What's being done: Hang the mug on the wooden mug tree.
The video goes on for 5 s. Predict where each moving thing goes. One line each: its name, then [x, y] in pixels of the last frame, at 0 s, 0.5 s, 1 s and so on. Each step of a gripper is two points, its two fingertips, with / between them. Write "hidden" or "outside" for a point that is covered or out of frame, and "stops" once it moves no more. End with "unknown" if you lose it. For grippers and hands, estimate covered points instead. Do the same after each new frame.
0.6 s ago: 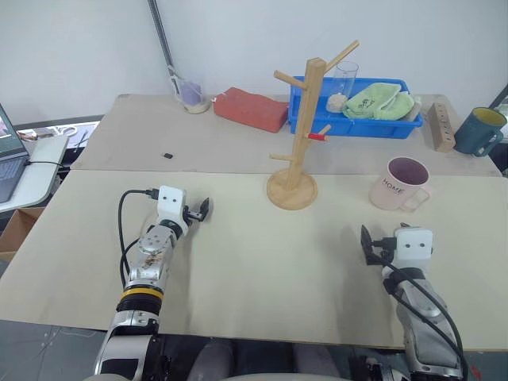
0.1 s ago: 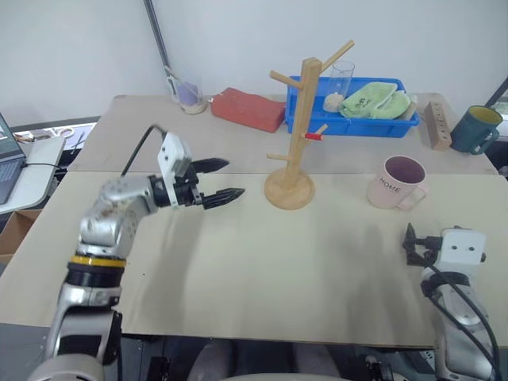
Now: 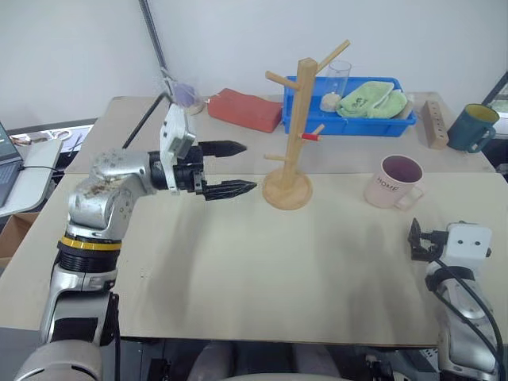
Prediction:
pink HOME mug: [394, 183] [392, 182] [391, 181] [386, 182] [376, 187] [359, 176] [322, 168] [311, 169] [302, 162] [292, 162] [285, 164]
left gripper: [247, 148]/[257, 185] [259, 144]/[266, 186] [271, 140]/[274, 186] [273, 138]/[275, 185] [266, 136]/[269, 180] [247, 133]/[253, 173] [234, 127]/[243, 162] [232, 126]/[241, 161] [229, 127]/[239, 163] stops
right gripper: [414, 217]/[460, 221] [411, 208]/[452, 210] [407, 199]/[444, 199] [403, 193]/[429, 192] [396, 191]/[407, 188] [379, 170]/[382, 166] [340, 155]/[342, 150] [328, 156]/[329, 151] [318, 148]/[320, 144] [308, 150]/[314, 140] [312, 157]/[334, 126]

